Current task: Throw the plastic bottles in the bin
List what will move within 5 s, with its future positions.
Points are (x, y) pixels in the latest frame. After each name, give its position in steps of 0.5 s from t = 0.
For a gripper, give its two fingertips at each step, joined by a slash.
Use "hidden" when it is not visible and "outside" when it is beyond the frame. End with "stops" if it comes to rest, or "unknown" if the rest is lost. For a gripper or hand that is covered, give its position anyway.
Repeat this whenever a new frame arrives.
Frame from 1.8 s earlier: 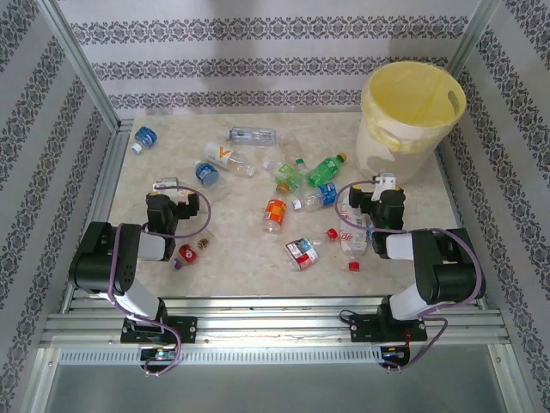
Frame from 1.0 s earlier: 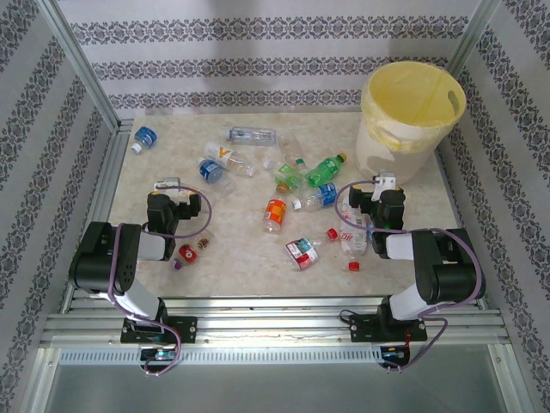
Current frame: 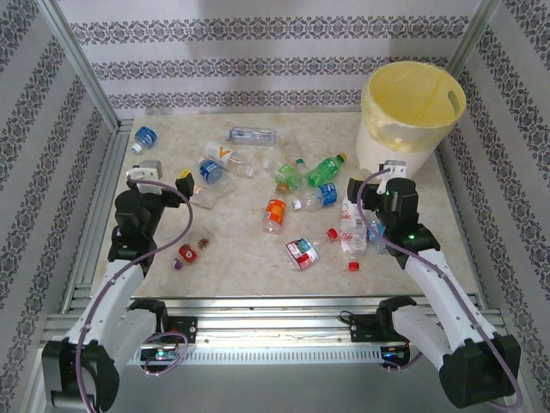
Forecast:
white-label bottle with red cap: (352, 231) (352, 231) (352, 231) (352, 231) (352, 230) (349, 227) (345, 225) (340, 215) (355, 147) (381, 92) (408, 70)
robot's left gripper: (152, 168)/(186, 170) (168, 171)/(198, 178) (167, 192)/(197, 200) (165, 205)/(195, 211) (160, 210)/(191, 215) stops
robot's right gripper: (357, 179)/(390, 182) (357, 185)/(389, 194) (360, 207)/(390, 219) (351, 209)/(373, 217) (352, 209)/(369, 214) (343, 207)/(363, 212) (342, 208)/(354, 212) (342, 202)/(348, 204) (351, 134)/(357, 136) (415, 31)/(424, 32) outside

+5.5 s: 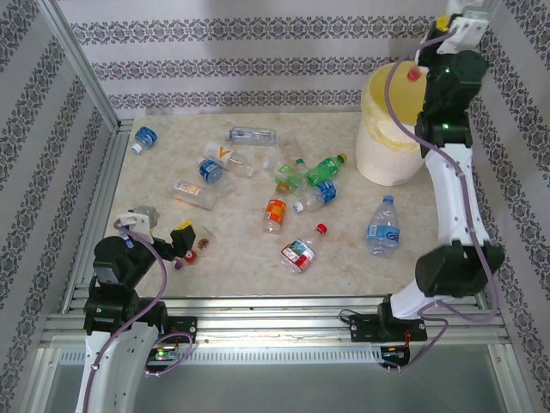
white-label bottle with red cap: (434, 47) (406, 107) (400, 119) (400, 119) (400, 119) (400, 119) (400, 119) (400, 119) (400, 119) (400, 119) hidden
large blue water bottle: (383, 227) (383, 227) (383, 227) (383, 227) (382, 226) (380, 224) (373, 221) (366, 219) (354, 194) (339, 154) (366, 100)
robot's right gripper: (447, 19)/(461, 21) (409, 74)/(439, 82) (385, 147)/(411, 162) (388, 209)/(412, 227) (385, 224)/(405, 240) (381, 219)/(399, 235) (372, 216)/(388, 228) (367, 217)/(377, 223) (351, 202)/(359, 206) (337, 156)/(344, 159) (361, 107)/(370, 108)

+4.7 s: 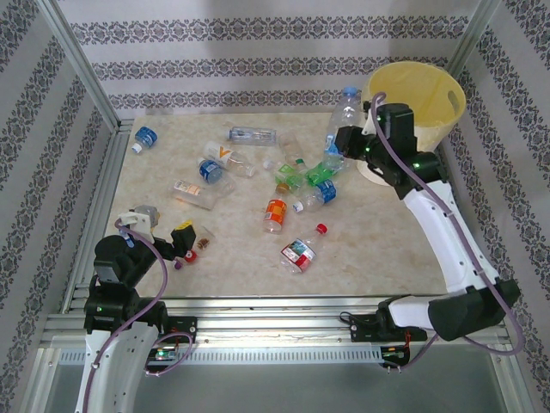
large blue water bottle: (342, 130) (387, 80) (426, 44) (443, 31) (458, 25) (452, 41) hidden hidden hidden hidden hidden
robot's left gripper: (161, 214)/(191, 222) (161, 214)/(192, 222) (161, 214)/(192, 222) (161, 214)/(192, 222) (161, 214)/(192, 222) (161, 214)/(191, 221) (161, 214)/(192, 221) (162, 214)/(192, 222) (177, 213)/(203, 225) (203, 219)/(225, 239) (236, 224)/(256, 249)
robot's right gripper: (340, 136)/(348, 137) (382, 85)/(393, 86) (421, 48)/(435, 47) (439, 36)/(454, 34) (457, 26)/(472, 27) (421, 82)/(447, 92) (404, 80)/(431, 95) (332, 166)/(356, 180) (304, 239)/(327, 249) (300, 249)/(319, 259) (296, 242)/(312, 249)

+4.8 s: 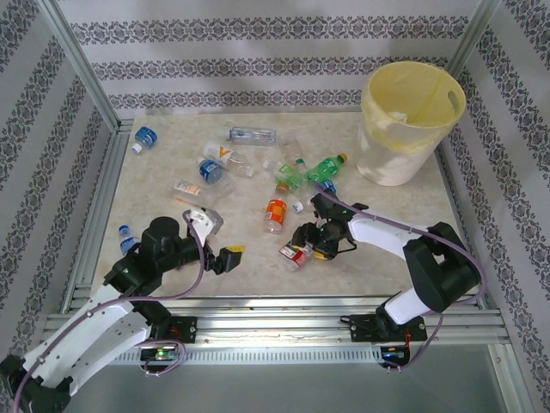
red-label bottle with red cap: (301, 247) (305, 241) (309, 231) (313, 205) (319, 169) (345, 109) (394, 50) (419, 41) (443, 33) hidden hidden
robot's left gripper: (224, 224)/(244, 248) (251, 221)/(271, 247) (264, 207)/(289, 233) (262, 196)/(290, 220) (266, 198)/(291, 223) (274, 201)/(298, 226) (273, 199)/(298, 223) (270, 196)/(296, 220) (264, 195)/(291, 218) (265, 190)/(292, 208) (263, 188)/(291, 199)
robot's right gripper: (296, 246)/(314, 254) (302, 240)/(311, 243) (309, 237)/(318, 239) (315, 210)/(322, 211) (320, 174)/(327, 174) (344, 118)/(352, 117) (392, 61)/(401, 61) (436, 28)/(445, 29) (441, 39)/(449, 40) (401, 84)/(429, 92) (363, 103)/(396, 110)

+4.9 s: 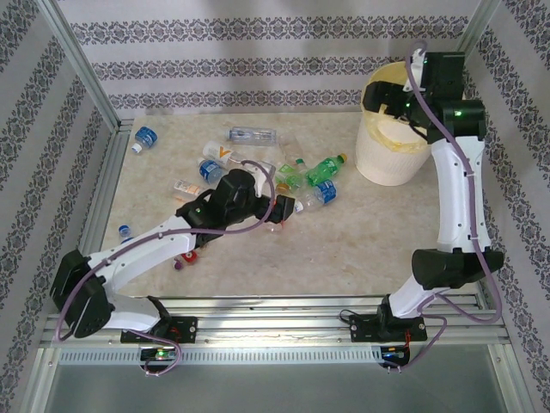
orange-label bottle: (276, 209) (276, 209) (277, 209) (277, 209) (276, 208) (278, 201) (286, 189) (293, 185) (297, 186) (302, 187) (314, 180)
robot's left gripper: (262, 188)/(290, 200) (268, 198)/(291, 205) (268, 208)/(289, 213) (265, 216)/(284, 221) (266, 217)/(280, 222) (267, 212)/(280, 218) (275, 200)/(287, 206) (283, 193)/(293, 199) (290, 192)/(300, 199) (296, 196)/(304, 204) (296, 197)/(305, 204)
robot's right gripper: (373, 96)/(407, 104) (342, 132)/(373, 137) (334, 154)/(364, 159) (332, 161)/(361, 166) (331, 164)/(359, 169) (328, 164)/(357, 170) (320, 161)/(346, 168) (303, 168)/(326, 175) (299, 171)/(320, 179) (298, 172)/(315, 178) (299, 173)/(310, 177)

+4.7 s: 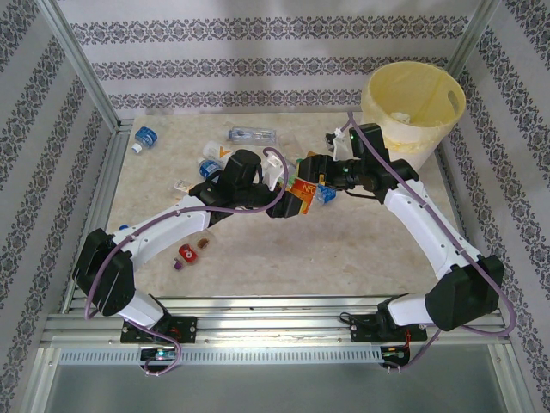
orange-label bottle: (303, 188) (321, 175) (339, 162) (357, 150) (398, 104) (439, 57) (454, 36) (416, 120) hidden hidden hidden
robot's left gripper: (296, 196)/(304, 204) (295, 193)/(308, 205) (293, 190)/(310, 205) (287, 188)/(305, 204) (284, 188)/(303, 205) (283, 186)/(302, 203) (283, 187)/(302, 203) (287, 186)/(306, 202) (296, 183)/(315, 198) (295, 197)/(313, 211) (288, 200)/(305, 213)
robot's right gripper: (298, 172)/(313, 177) (300, 174)/(311, 178) (308, 169)/(320, 173) (353, 134)/(367, 137) (399, 83)/(420, 84) (438, 42)/(464, 41) (453, 21)/(477, 25) (423, 61)/(455, 72) (399, 78)/(432, 90) (378, 110)/(409, 120) (374, 122)/(404, 134)

